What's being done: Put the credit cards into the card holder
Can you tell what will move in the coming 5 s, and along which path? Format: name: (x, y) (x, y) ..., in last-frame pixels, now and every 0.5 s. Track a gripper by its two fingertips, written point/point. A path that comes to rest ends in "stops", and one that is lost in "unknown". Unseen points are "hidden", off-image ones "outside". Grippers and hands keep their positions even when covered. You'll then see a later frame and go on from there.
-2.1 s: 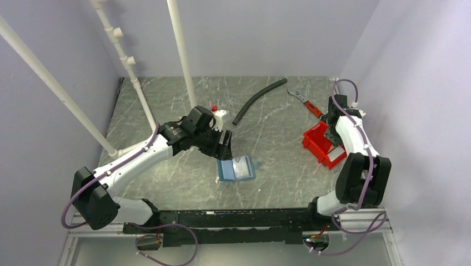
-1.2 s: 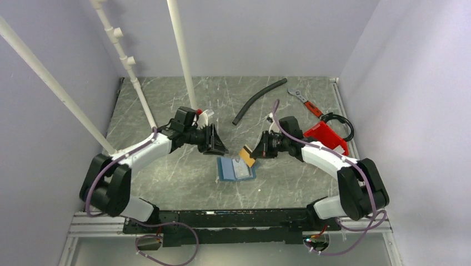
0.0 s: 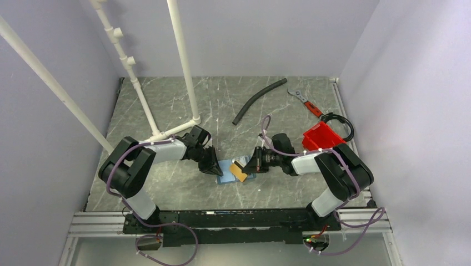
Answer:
orange credit card: (238, 170) (236, 168) (236, 167) (236, 168) (236, 168) (236, 167) (235, 167) (234, 168) (232, 169) (230, 171) (229, 174)
robot's right gripper: (242, 171)/(242, 171) (239, 166)/(239, 166) (235, 168)/(235, 169) (232, 171)/(238, 171) (226, 170)/(237, 167) (232, 168)/(237, 166) (236, 166)/(241, 166) (239, 169)/(239, 169) (236, 169)/(236, 169) (232, 172)/(232, 172) (231, 173)/(236, 172)

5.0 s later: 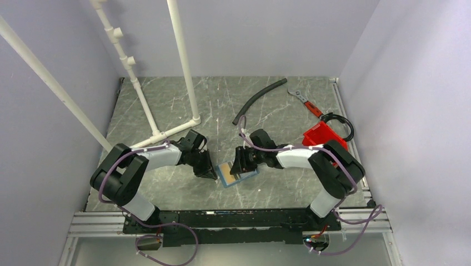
robot's left gripper: (216, 178)/(216, 178) (213, 177)/(216, 176) (205, 173)/(213, 169) (208, 173)/(215, 169) (210, 175)/(217, 170) (212, 175)/(220, 169) (215, 176)/(222, 170) (215, 175)/(222, 170) (216, 175)/(222, 170) (219, 172)/(224, 168) (228, 164)/(234, 160)
robot's right gripper: (231, 172)/(235, 172) (236, 174)/(240, 173) (223, 171)/(227, 171) (225, 167)/(233, 165) (228, 169)/(228, 169) (230, 170)/(230, 170) (228, 169)/(228, 169) (228, 169)/(228, 169) (228, 169)/(228, 169) (227, 169)/(227, 169) (243, 155)/(245, 155)

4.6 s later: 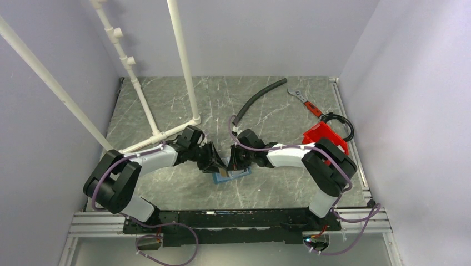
orange credit card: (223, 168) (230, 166) (236, 165) stops
robot's left gripper: (221, 171)/(226, 167) (231, 165)/(237, 160) (225, 147)/(235, 143) (219, 151)/(231, 151) stops
robot's right gripper: (228, 169)/(228, 169) (258, 144)/(261, 144) (319, 137)/(337, 149) (327, 149)/(345, 161) (330, 147)/(347, 159) (333, 151)/(345, 159) (338, 152)/(344, 157) (333, 149)/(346, 159) (331, 154)/(341, 161) stops

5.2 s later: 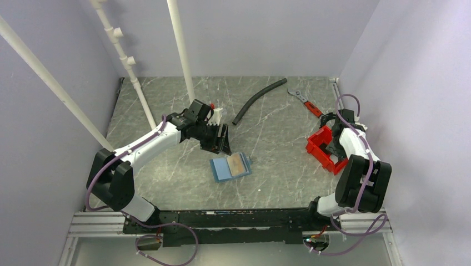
black credit card: (326, 148) (326, 148) (326, 148) (326, 148) (326, 149) (327, 151) (329, 152) (328, 151) (325, 147) (315, 136) (314, 135)
red plastic bin: (327, 150) (327, 150) (327, 150) (327, 150) (328, 151) (331, 155) (331, 156) (331, 155) (327, 150) (318, 139) (317, 137)
robot's right gripper: (335, 156)/(340, 160) (334, 154)/(339, 158) (335, 156)/(340, 160) (334, 156)/(342, 163) (336, 159)/(340, 162) (339, 160)/(339, 161) (340, 153)/(340, 153) (329, 145)/(329, 145) (316, 140)/(316, 140) (307, 124)/(307, 124) (316, 122)/(331, 133)

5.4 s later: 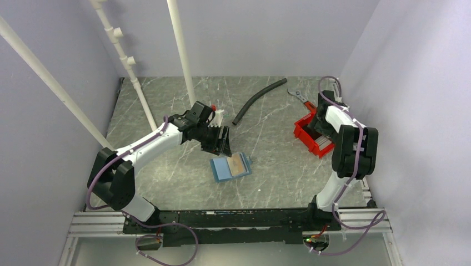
robot's right gripper: (317, 133)/(334, 143) (317, 136)/(333, 144) (320, 138)/(329, 143) (314, 135)/(332, 144) (315, 138)/(332, 147) (322, 139)/(330, 143) (315, 138)/(330, 145) (316, 141)/(332, 149) (320, 143)/(332, 149) (324, 143)/(333, 148) (329, 145)/(333, 147)

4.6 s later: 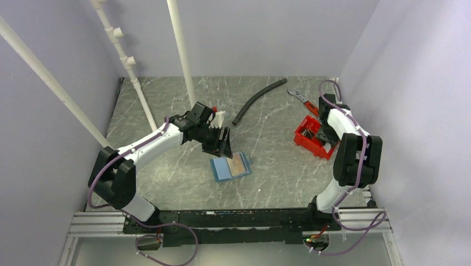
black credit card: (311, 135) (313, 136) (320, 135) (289, 112) (237, 130) (227, 137) (223, 156) (222, 168) stops
red plastic bin: (316, 137) (320, 140) (325, 140) stops
robot's left gripper: (221, 155)/(232, 157) (221, 155)/(232, 157) (221, 155)/(232, 156) (220, 150)/(230, 148) (223, 147)/(230, 141) (226, 137)/(227, 136) (220, 158)/(220, 158) (220, 168)/(220, 168) stops
robot's right gripper: (325, 144)/(334, 148) (330, 146)/(332, 147) (333, 141)/(333, 141) (299, 113)/(299, 113) (237, 135)/(237, 135) (232, 138)/(232, 138) (238, 154)/(239, 154) (240, 161)/(240, 161) stops

